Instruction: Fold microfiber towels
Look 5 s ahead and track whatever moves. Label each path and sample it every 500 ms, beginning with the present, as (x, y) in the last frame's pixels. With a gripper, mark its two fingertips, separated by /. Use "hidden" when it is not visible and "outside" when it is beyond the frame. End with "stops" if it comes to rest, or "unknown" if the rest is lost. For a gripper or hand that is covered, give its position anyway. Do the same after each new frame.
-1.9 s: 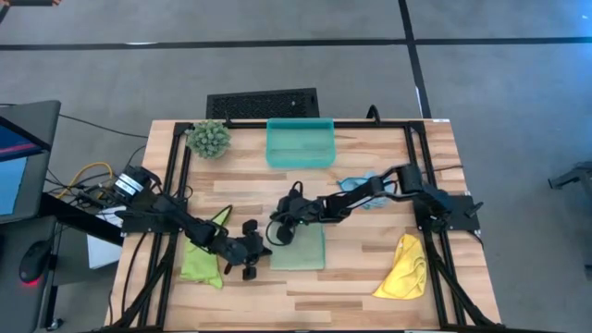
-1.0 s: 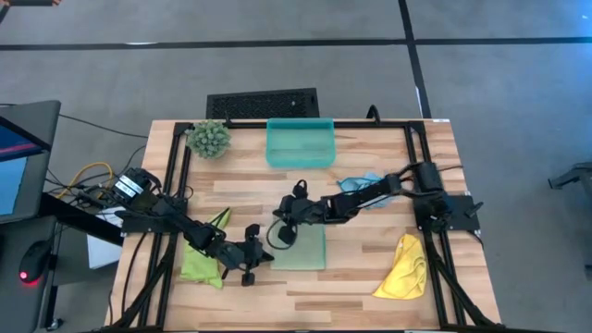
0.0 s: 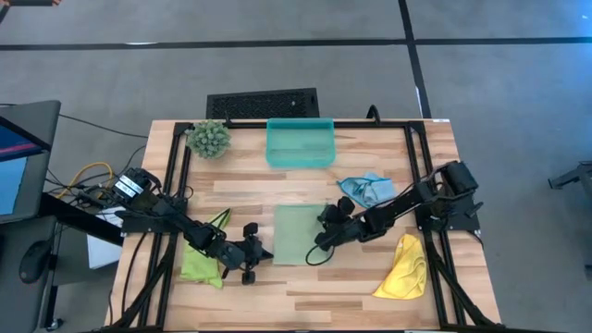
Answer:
pale green microfiber towel: (301, 235) (301, 234) (302, 232) (301, 233) (301, 233) (301, 233) (301, 233) (302, 233) (301, 238) (301, 245) (303, 249)
robot's left gripper: (272, 257)/(272, 257) (272, 257)/(272, 257) (275, 248)/(275, 248) (280, 215)/(280, 215) (275, 207)/(275, 207) (281, 225)/(281, 225) (286, 218)/(286, 218) (287, 219)/(287, 219) (283, 221)/(283, 221) (282, 239)/(282, 239) (278, 255)/(278, 255)
robot's right gripper: (318, 219)/(318, 218) (317, 211)/(318, 210) (317, 213)/(317, 212) (316, 215)/(316, 214) (316, 216)/(316, 216) (300, 244)/(300, 239) (297, 271)/(293, 256) (296, 263)/(294, 255) (293, 261)/(293, 260) (296, 275)/(296, 274) (296, 273)/(296, 272)

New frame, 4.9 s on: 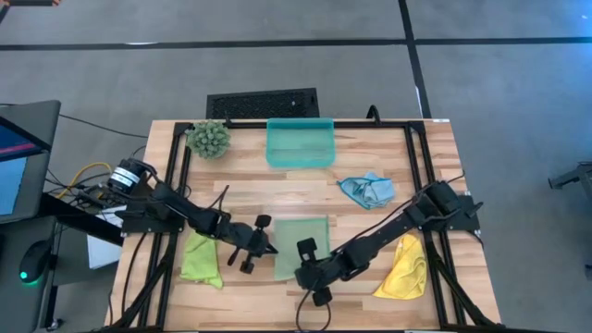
pale green microfiber towel: (302, 249) (306, 251) (309, 253) (311, 255) (312, 259) (314, 259) (317, 257) (314, 253) (314, 258) (318, 268) (321, 271)
robot's left gripper: (277, 253)/(277, 253) (279, 267)/(279, 267) (283, 257)/(283, 257) (288, 261)/(288, 261) (291, 280)/(291, 280) (294, 256)/(294, 256) (298, 260)/(298, 260) (297, 264)/(297, 264) (292, 246)/(292, 246) (291, 234)/(291, 234) (305, 256)/(305, 256)
robot's right gripper: (296, 274)/(296, 274) (301, 272)/(301, 272) (303, 276)/(303, 275) (305, 278)/(304, 277) (308, 280)/(308, 279) (312, 283)/(312, 282) (313, 267)/(313, 267) (314, 252)/(314, 251) (315, 277)/(315, 276) (326, 308)/(323, 298) (323, 309)/(317, 294)

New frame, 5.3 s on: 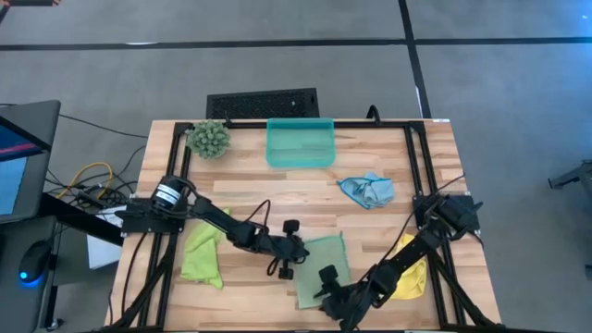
pale green microfiber towel: (322, 271) (323, 270) (320, 271) (314, 264) (316, 258) (317, 253) (316, 248) (317, 246) (319, 241) (323, 232) (330, 232)
robot's left gripper: (306, 252)/(306, 252) (305, 249)/(305, 249) (303, 252)/(303, 252) (298, 258)/(298, 258) (299, 275)/(299, 275) (295, 255)/(295, 255) (283, 239)/(283, 239) (281, 239)/(281, 239) (284, 244)/(284, 244) stops
robot's right gripper: (320, 309)/(315, 296) (319, 300)/(318, 297) (313, 295)/(313, 294) (310, 282)/(310, 281) (312, 277)/(312, 277) (309, 261)/(309, 260) (307, 245)/(307, 244) (309, 243)/(309, 242) (309, 233)/(309, 232) (315, 229)/(315, 228) (319, 239)/(319, 237)

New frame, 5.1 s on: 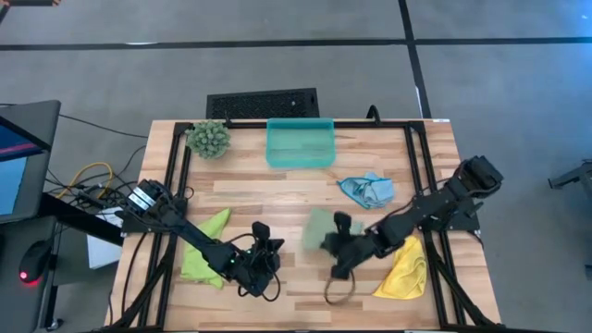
pale green microfiber towel: (331, 232) (325, 277) (325, 269) (324, 264) (323, 260) (322, 257) (323, 255) (326, 248) (330, 249) (328, 258) (325, 261)
robot's left gripper: (283, 240)/(283, 240) (298, 278)/(298, 278) (299, 242)/(299, 242) (298, 255)/(298, 255) (293, 250)/(293, 250) (294, 251)/(294, 251) (294, 251)/(294, 251) (294, 251)/(294, 251) (283, 229)/(283, 229) (309, 261)/(309, 261) (307, 277)/(307, 277)
robot's right gripper: (320, 251)/(320, 250) (327, 285)/(327, 284) (325, 283)/(325, 282) (318, 277)/(318, 276) (314, 265)/(314, 264) (313, 250)/(313, 249) (314, 251)/(314, 250) (321, 237)/(321, 235) (322, 263)/(322, 262) (323, 278)/(322, 276) (321, 268)/(321, 267)

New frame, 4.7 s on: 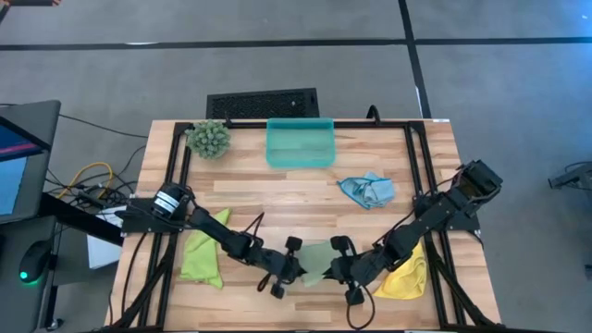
pale green microfiber towel: (326, 262) (324, 260) (323, 260) (326, 263) (327, 263) (326, 261) (325, 257) (325, 255) (322, 253) stops
robot's left gripper: (307, 276)/(307, 276) (307, 274)/(307, 274) (296, 253)/(296, 253) (300, 255)/(300, 255) (295, 249)/(295, 249) (293, 250)/(293, 250) (296, 255)/(296, 255) (304, 260)/(304, 260) (300, 239)/(300, 239) stops
robot's right gripper: (323, 278)/(323, 276) (318, 262)/(318, 261) (317, 263)/(317, 262) (312, 252)/(312, 251) (316, 258)/(315, 257) (315, 255)/(315, 252) (313, 247)/(313, 243) (319, 248)/(320, 238) (329, 253)/(329, 250) (331, 253)/(331, 252) (338, 243)/(338, 242)

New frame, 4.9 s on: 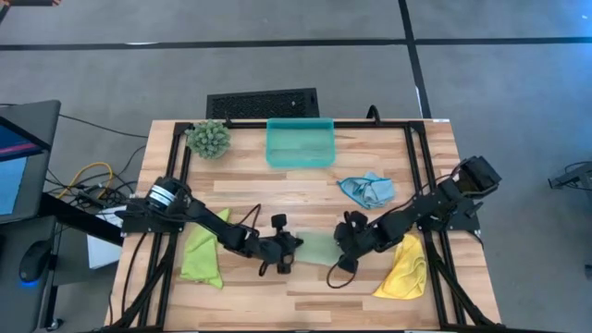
pale green microfiber towel: (322, 251) (323, 250) (323, 248) (323, 247) (322, 248) (320, 248) (318, 248) (305, 200) (288, 124) stops
robot's left gripper: (302, 242)/(302, 242) (304, 239)/(304, 239) (302, 232)/(302, 232) (302, 237)/(302, 237) (303, 237)/(303, 237) (303, 238)/(303, 238) (296, 234)/(296, 234) (259, 230)/(259, 230) (254, 227)/(254, 227) (249, 215)/(249, 215) (249, 204)/(249, 204)
robot's right gripper: (338, 243)/(338, 242) (338, 241)/(338, 240) (339, 239)/(339, 238) (323, 240)/(324, 236) (319, 269)/(317, 251) (320, 263)/(317, 246) (321, 250)/(321, 246) (306, 228)/(306, 225) (295, 118)/(295, 116) (292, 137)/(292, 135) (292, 127)/(292, 125)

